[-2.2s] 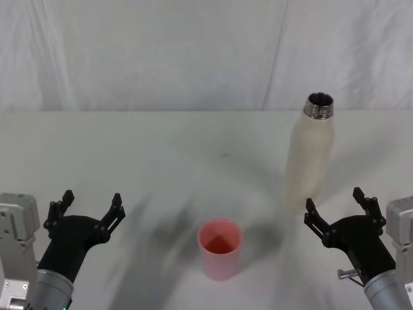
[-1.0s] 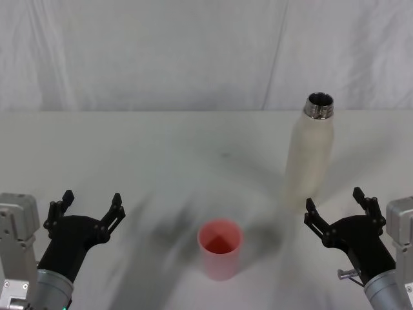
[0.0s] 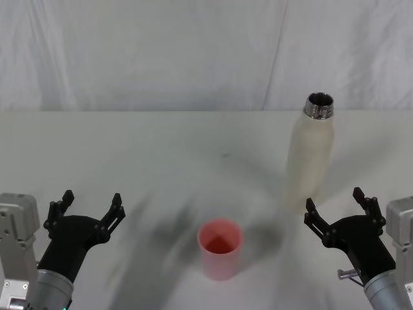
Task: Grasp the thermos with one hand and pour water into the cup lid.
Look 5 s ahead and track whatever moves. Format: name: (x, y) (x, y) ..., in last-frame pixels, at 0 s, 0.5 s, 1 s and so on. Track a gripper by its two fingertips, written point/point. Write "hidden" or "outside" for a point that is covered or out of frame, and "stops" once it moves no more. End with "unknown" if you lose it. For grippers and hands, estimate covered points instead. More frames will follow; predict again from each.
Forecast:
robot's right gripper: (309, 197)/(354, 188) (309, 197)/(354, 188) (309, 197)/(354, 188) (311, 195)/(354, 187) (312, 185)/(353, 177) (306, 171)/(344, 163) (297, 167)/(334, 159) (292, 167)/(329, 158) (291, 169)/(327, 160) (287, 165)/(322, 157) (285, 163)/(319, 154)

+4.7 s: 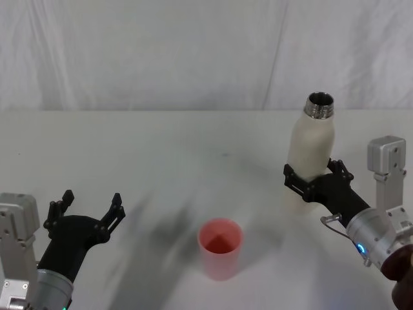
cream thermos bottle: (310, 155) (310, 154) (312, 153) (313, 151) (321, 150) (330, 149) (329, 159) (316, 179) (308, 195) (306, 196) (300, 193)
robot's right gripper: (286, 163)/(321, 155) (285, 163)/(319, 154) (286, 163)/(319, 154) (287, 161)/(321, 152) (296, 156)/(332, 142) (311, 161)/(349, 140) (312, 172)/(350, 147) (305, 190)/(338, 159) (301, 206)/(326, 174) (301, 202)/(324, 171) (294, 199)/(314, 167)

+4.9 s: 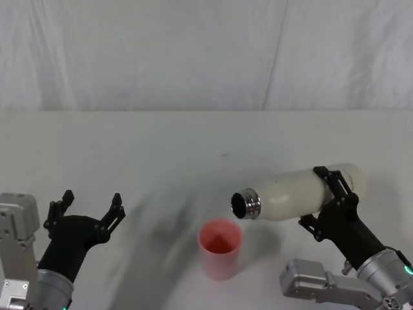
cream thermos bottle: (301, 193) (299, 191) (297, 188) (295, 186) (294, 185) stops
robot's right gripper: (295, 199)/(315, 167) (295, 196)/(313, 163) (294, 194)/(310, 161) (292, 191)/(306, 158) (292, 189)/(305, 156) stops

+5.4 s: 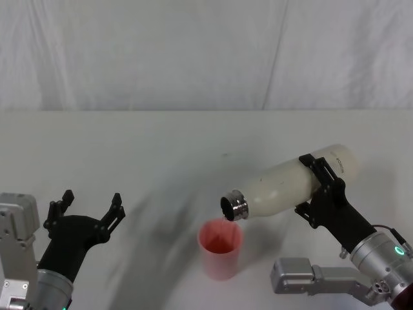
cream thermos bottle: (291, 183) (290, 183) (291, 185) (292, 183) (292, 182) (303, 174) (320, 161) (330, 154) stops
robot's right gripper: (289, 189)/(302, 156) (288, 189)/(301, 156) (289, 190)/(301, 158) (289, 191)/(302, 158) (288, 190)/(305, 156) (289, 183)/(317, 149) (297, 171)/(333, 147) (306, 166)/(340, 152) (307, 169)/(339, 158) (306, 168)/(338, 156) (307, 166)/(339, 154)

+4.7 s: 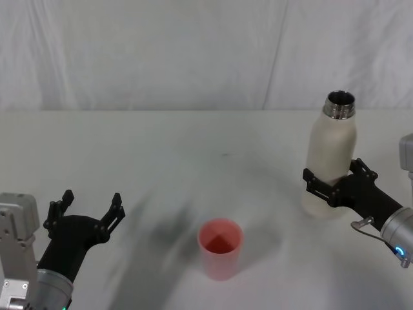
cream thermos bottle: (330, 157) (331, 152) (330, 150) (328, 153) (327, 154) (327, 156) (327, 157) (327, 157) (327, 157) (325, 159) (322, 160)
robot's right gripper: (305, 168)/(337, 155) (308, 162)/(340, 151) (305, 160)/(337, 150) (303, 163)/(335, 153) (302, 164)/(334, 155) (302, 165)/(333, 155) (301, 165)/(335, 155) (301, 165)/(334, 155) (302, 168)/(336, 157) (301, 176)/(334, 165) (300, 182)/(333, 170)

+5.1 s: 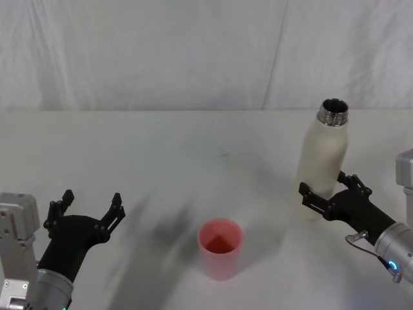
robot's right gripper: (301, 182)/(333, 171) (308, 185)/(341, 173) (320, 186)/(355, 174) (330, 176)/(369, 164) (326, 179)/(366, 167) (320, 184)/(359, 172) (310, 190)/(347, 177) (305, 193)/(342, 179) stops

